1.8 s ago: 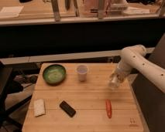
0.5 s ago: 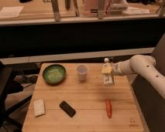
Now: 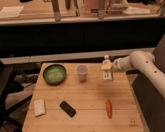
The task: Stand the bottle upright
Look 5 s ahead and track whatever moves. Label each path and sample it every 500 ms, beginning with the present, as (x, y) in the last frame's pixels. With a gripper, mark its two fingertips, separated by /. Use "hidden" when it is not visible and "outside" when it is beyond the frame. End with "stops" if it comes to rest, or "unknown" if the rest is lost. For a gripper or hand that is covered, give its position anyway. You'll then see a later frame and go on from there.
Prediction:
clear plastic bottle with white cap: (107, 69) (106, 70) (105, 69) (104, 68) (102, 68) (101, 67) (101, 68) (102, 70) (102, 71) stops
robot's right gripper: (108, 72)/(106, 71) (107, 72)/(106, 71) (104, 72)/(103, 72) (102, 72)/(101, 72) (101, 70)/(100, 70) (101, 68)/(100, 68) (101, 70)/(101, 70) (102, 71)/(102, 71) (100, 72)/(99, 72) (99, 72)/(99, 72) (98, 71)/(98, 71)

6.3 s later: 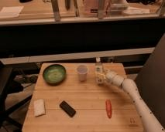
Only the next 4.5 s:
clear plastic bottle with white cap: (100, 72) (99, 72) (99, 71) (99, 71) (99, 72) (99, 73) (99, 74) (99, 75) (101, 75) (102, 76)
robot's right gripper: (100, 71)/(99, 72) (99, 70)/(99, 71) (99, 69)/(99, 70) (100, 70)/(99, 71) (99, 72)/(98, 72) (99, 73)/(98, 73) (99, 74)/(98, 74) (100, 74)/(99, 75) (105, 73)/(97, 78) (109, 73)/(97, 81)

